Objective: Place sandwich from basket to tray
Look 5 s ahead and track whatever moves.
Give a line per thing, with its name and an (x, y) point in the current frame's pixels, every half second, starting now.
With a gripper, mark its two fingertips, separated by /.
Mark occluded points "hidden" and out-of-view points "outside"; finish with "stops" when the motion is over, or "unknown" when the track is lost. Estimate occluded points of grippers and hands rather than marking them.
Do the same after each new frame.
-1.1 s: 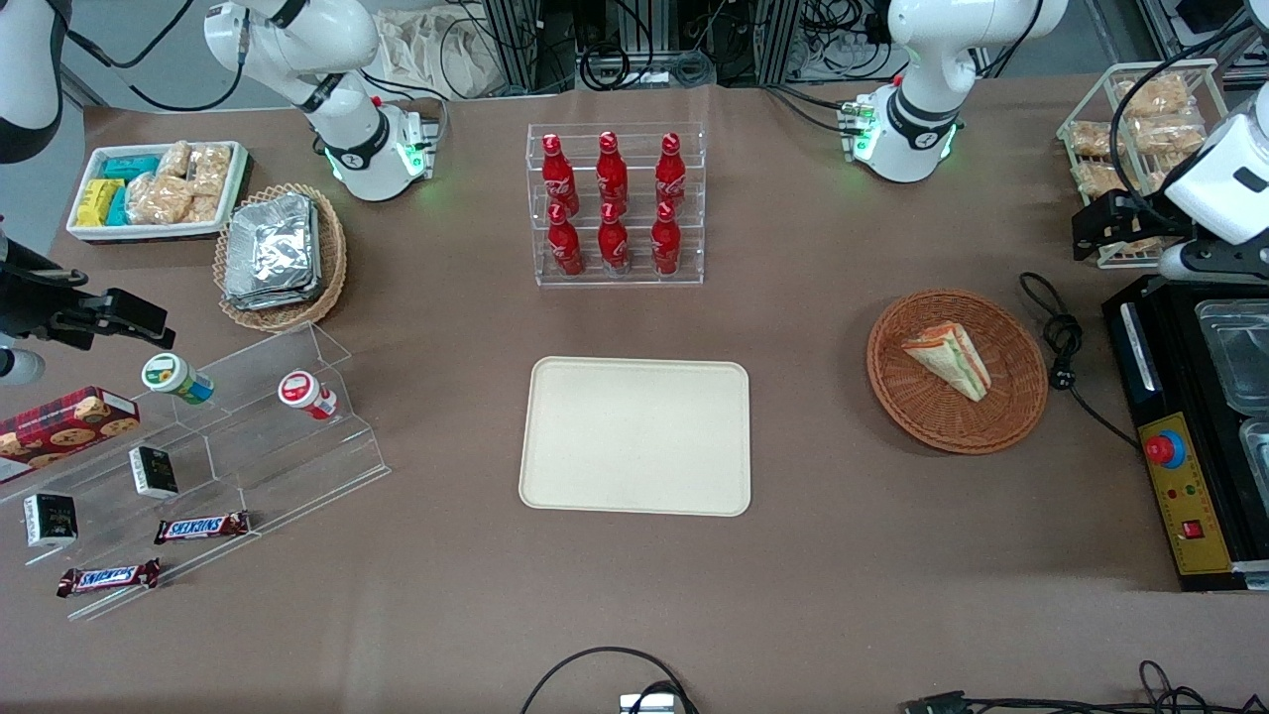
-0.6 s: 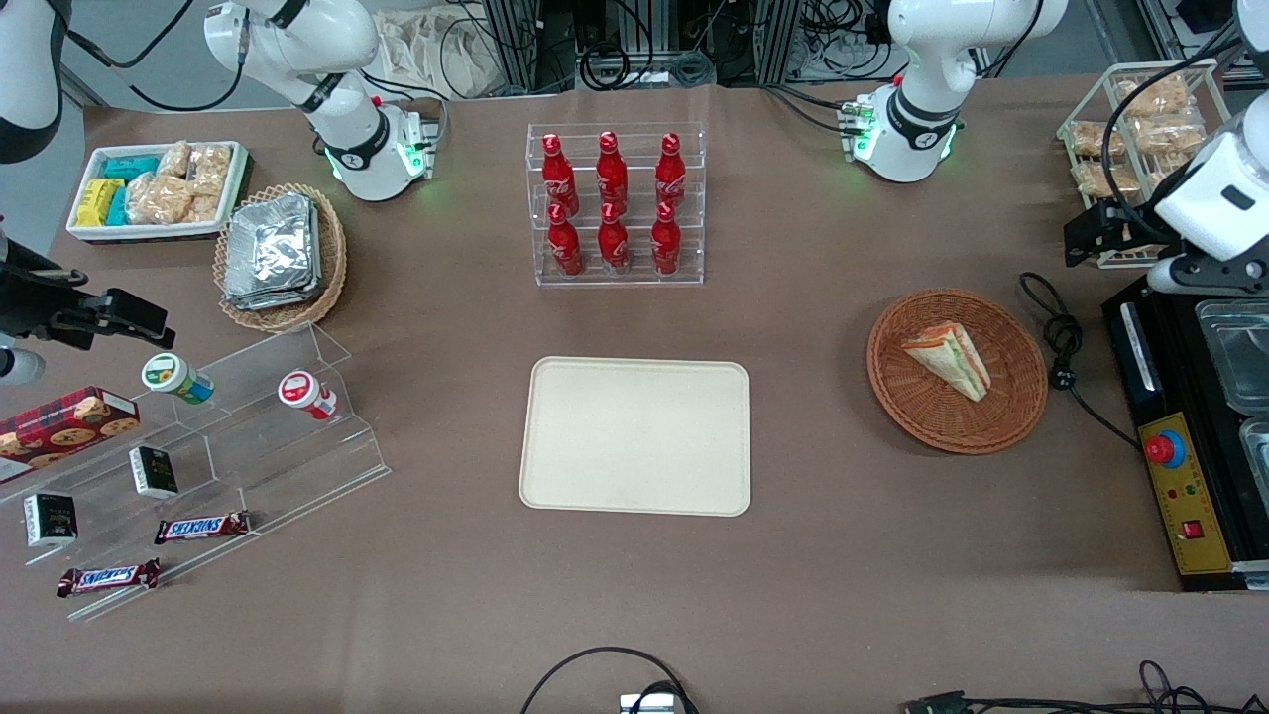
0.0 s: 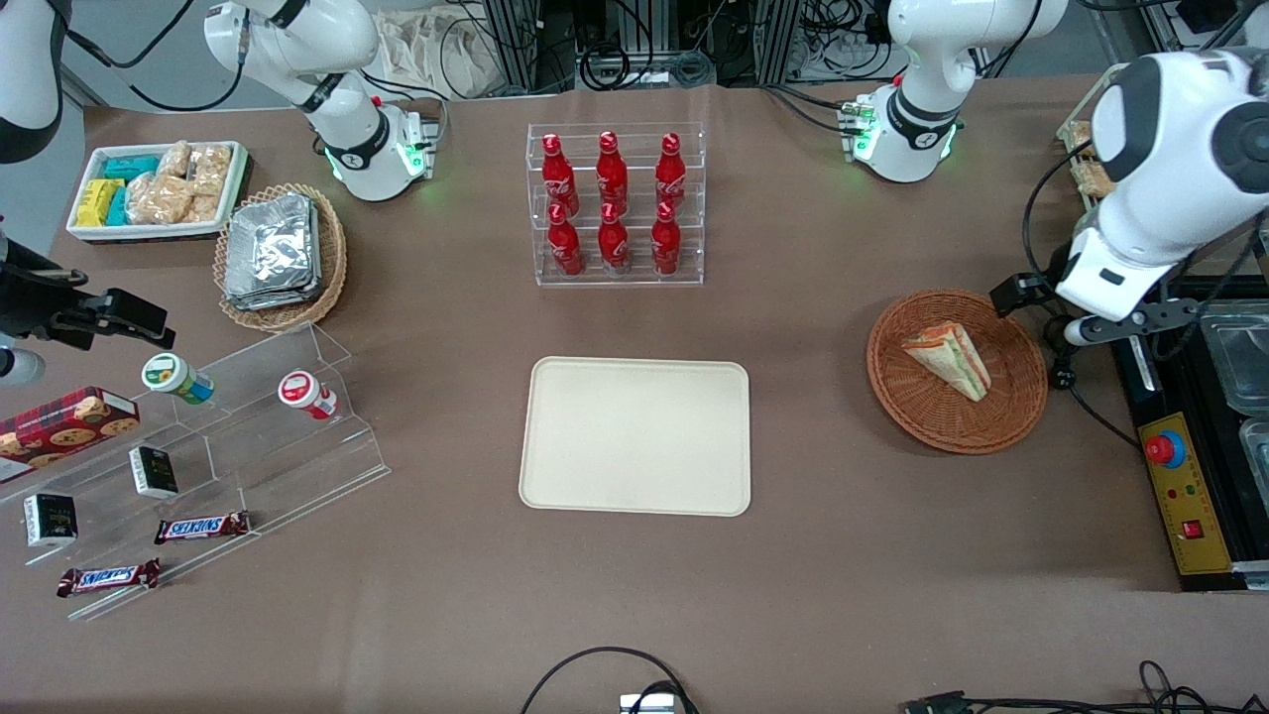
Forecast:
triangular sandwich: (952, 359) (952, 359) (952, 359) (952, 361) (949, 364) (930, 368) (856, 380) (773, 401) (722, 424) (714, 434) (708, 436)
gripper: (1002, 311)/(1067, 297) (965, 333)/(1015, 310) (941, 347)/(985, 324) (927, 357)/(963, 338) (931, 357)/(948, 349) (922, 348)/(934, 345) (837, 357)/(850, 358) (754, 370)/(766, 373) (712, 395)/(724, 398) (703, 409)/(715, 411) (688, 420)/(730, 428)

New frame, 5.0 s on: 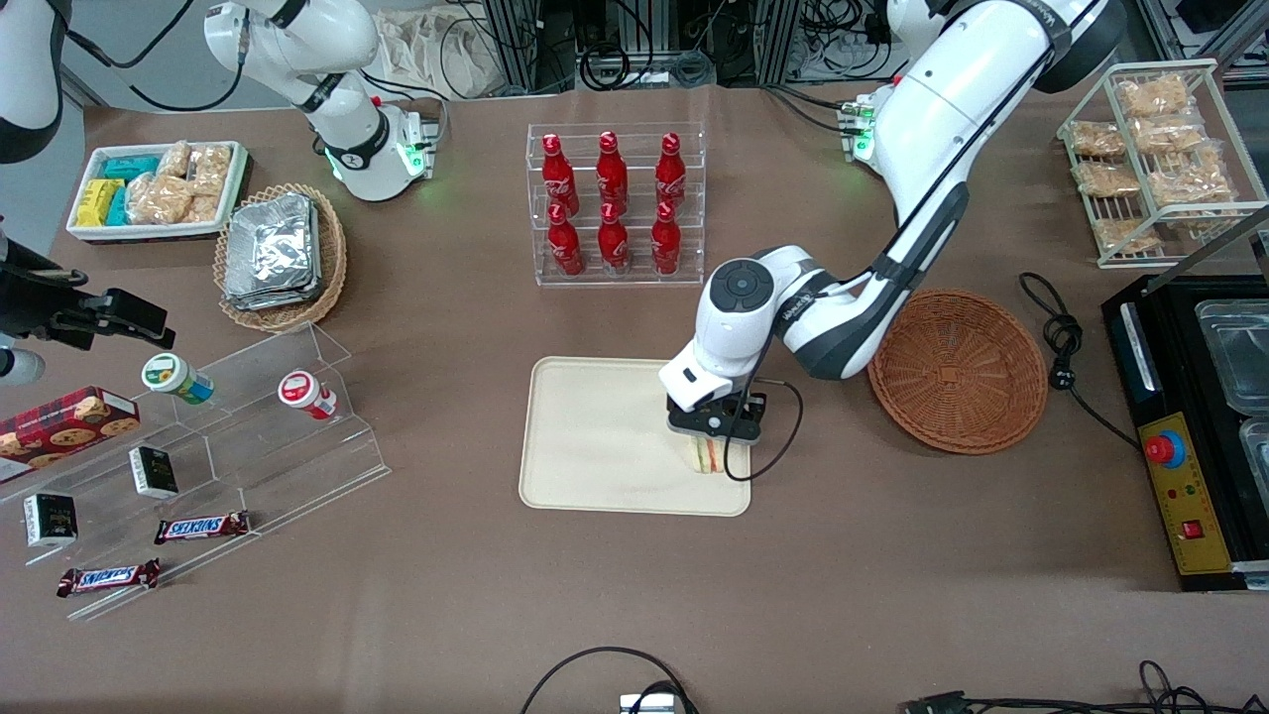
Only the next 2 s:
gripper: (688, 423)/(733, 430) (772, 462)/(835, 454) (848, 448)/(913, 430) (949, 390)/(1022, 377) (1030, 281)/(1113, 279)

